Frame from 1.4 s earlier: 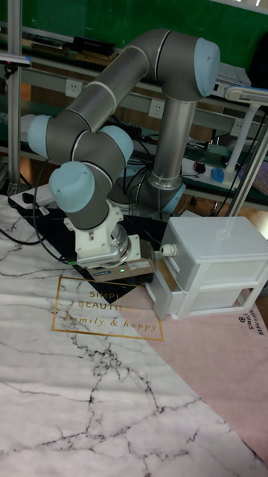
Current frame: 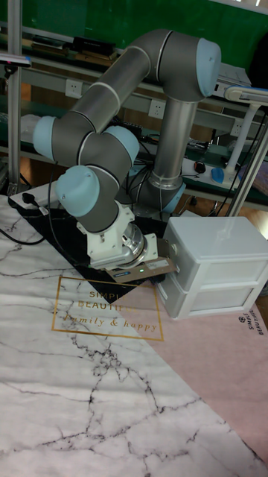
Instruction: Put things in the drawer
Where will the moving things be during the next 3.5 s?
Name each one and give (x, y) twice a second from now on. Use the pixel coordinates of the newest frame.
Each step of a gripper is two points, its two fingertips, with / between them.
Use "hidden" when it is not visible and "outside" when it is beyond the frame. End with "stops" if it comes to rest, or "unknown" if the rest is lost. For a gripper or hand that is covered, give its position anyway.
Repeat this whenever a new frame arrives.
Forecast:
robot gripper: (149, 280)/(155, 279) (148, 281)/(153, 280) (146, 283)/(152, 282) (144, 284)/(150, 283) (144, 281)/(150, 280) (138, 286)/(144, 285) (132, 290)/(138, 289) (99, 309)/(105, 309)

